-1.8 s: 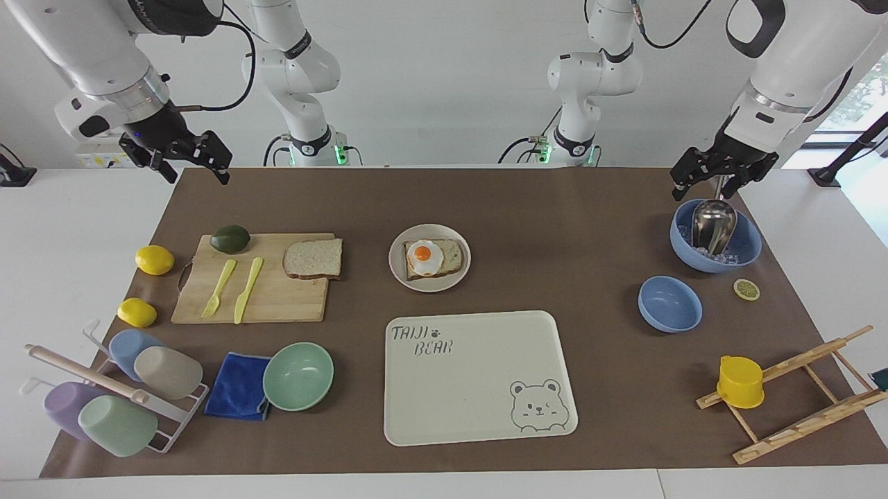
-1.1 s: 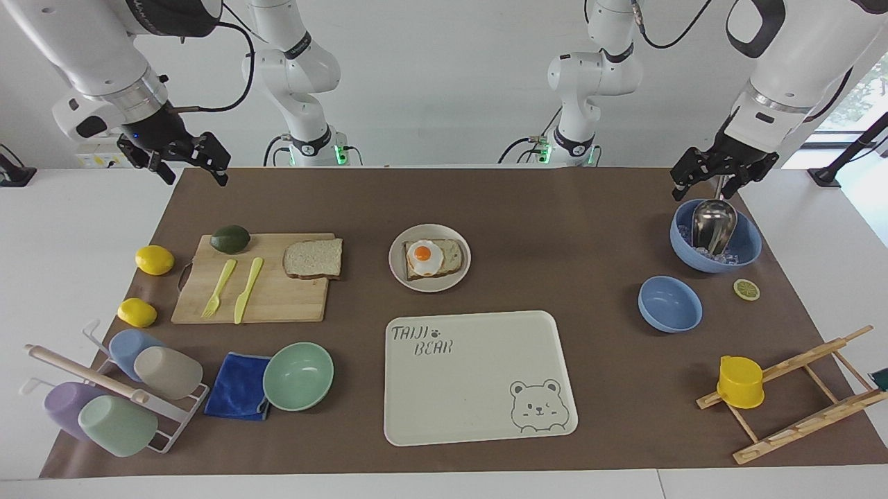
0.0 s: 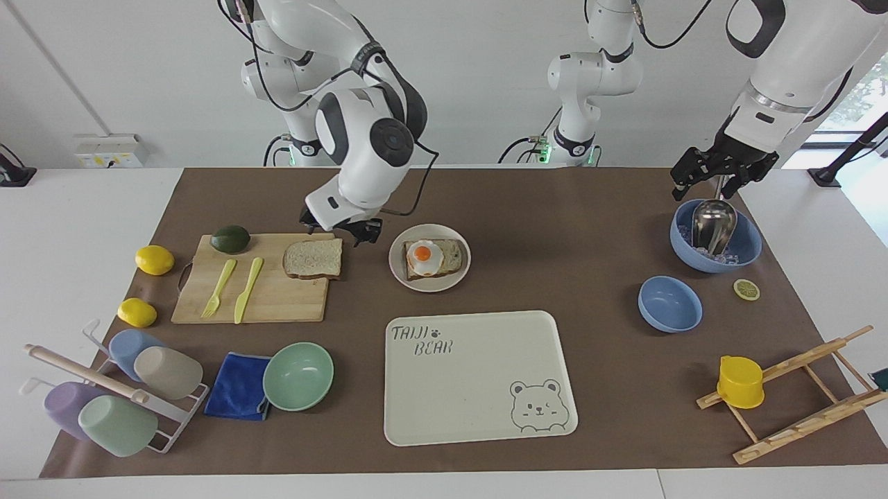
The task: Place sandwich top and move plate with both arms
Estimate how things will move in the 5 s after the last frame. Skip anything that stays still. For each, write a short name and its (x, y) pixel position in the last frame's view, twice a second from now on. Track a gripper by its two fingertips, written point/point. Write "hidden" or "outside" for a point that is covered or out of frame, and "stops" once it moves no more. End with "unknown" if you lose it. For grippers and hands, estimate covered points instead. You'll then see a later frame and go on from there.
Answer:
plain bread slice: (314, 258) (314, 258) (314, 258) (314, 258) (314, 258) (313, 258) (312, 259) (374, 249) (418, 240) (426, 247) (429, 255)
robot's right gripper: (314, 232)/(355, 244) (317, 251)/(352, 264) (315, 251)/(349, 263) (320, 255)/(348, 264) (321, 253)/(347, 261) (322, 252)/(343, 258) (331, 253)/(337, 255) (379, 240)/(382, 240) (432, 226)/(435, 226) (434, 237)/(438, 237) (445, 244)/(449, 245)

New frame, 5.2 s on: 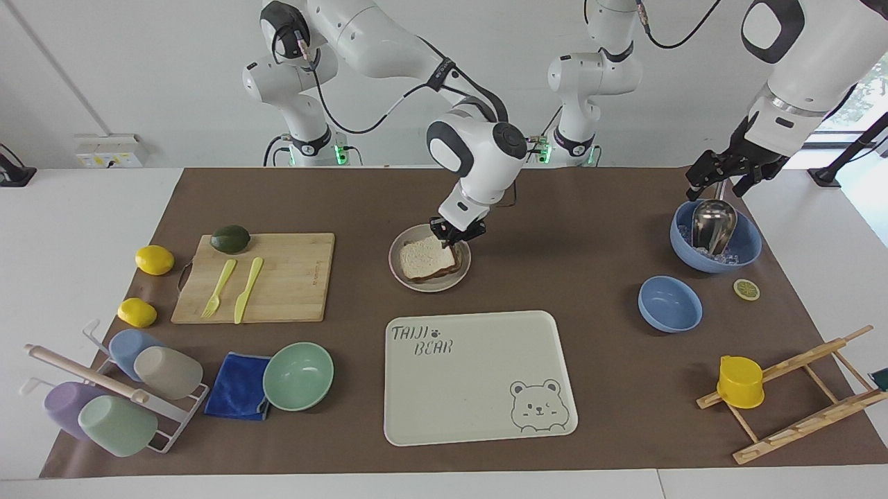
robot's left gripper: (695, 197)/(738, 192) (695, 197)/(737, 192) (694, 198)/(737, 193) (693, 201)/(735, 196) (652, 211)/(691, 208) (567, 230)/(603, 228) (504, 244)/(536, 242) (471, 246)/(503, 246) (467, 248)/(498, 252) (463, 251)/(494, 254) (459, 257)/(485, 260)
robot's right gripper: (444, 247)/(447, 247) (446, 249)/(452, 249) (439, 248)/(462, 249) (395, 255)/(431, 257) (298, 228)/(345, 231) (242, 186)/(292, 189) (219, 186)/(268, 186) (208, 188)/(256, 189) (197, 193)/(245, 196) (195, 193)/(243, 196) (176, 189)/(224, 193)

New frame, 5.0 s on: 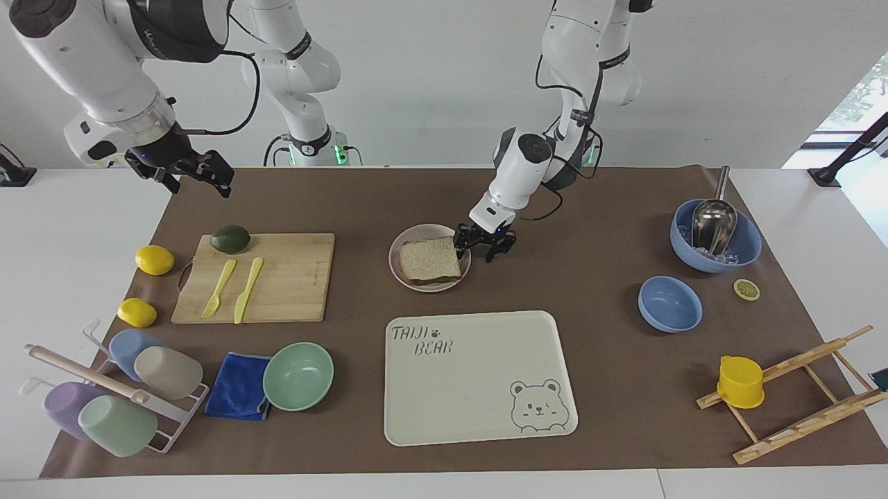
plain bread slice: (430, 259) (430, 259) (430, 260) (432, 263) (445, 278) (472, 309) (476, 358) (480, 378) stops
round white plate: (430, 258) (430, 258) (429, 259) (431, 262) (443, 275) (465, 303) (469, 351) (473, 374) stops
toast with fried egg: (431, 259) (431, 259) (431, 260) (434, 263) (446, 277) (469, 305) (473, 353) (477, 374) stops
robot's left gripper: (459, 257)/(485, 259) (460, 259)/(475, 261) (466, 260)/(467, 260) (466, 260)/(467, 260) (479, 263)/(481, 263) (512, 291)/(513, 291) (510, 339)/(511, 339) (515, 359)/(516, 358) (512, 359)/(518, 357) (516, 349)/(548, 341) (573, 323)/(607, 314)

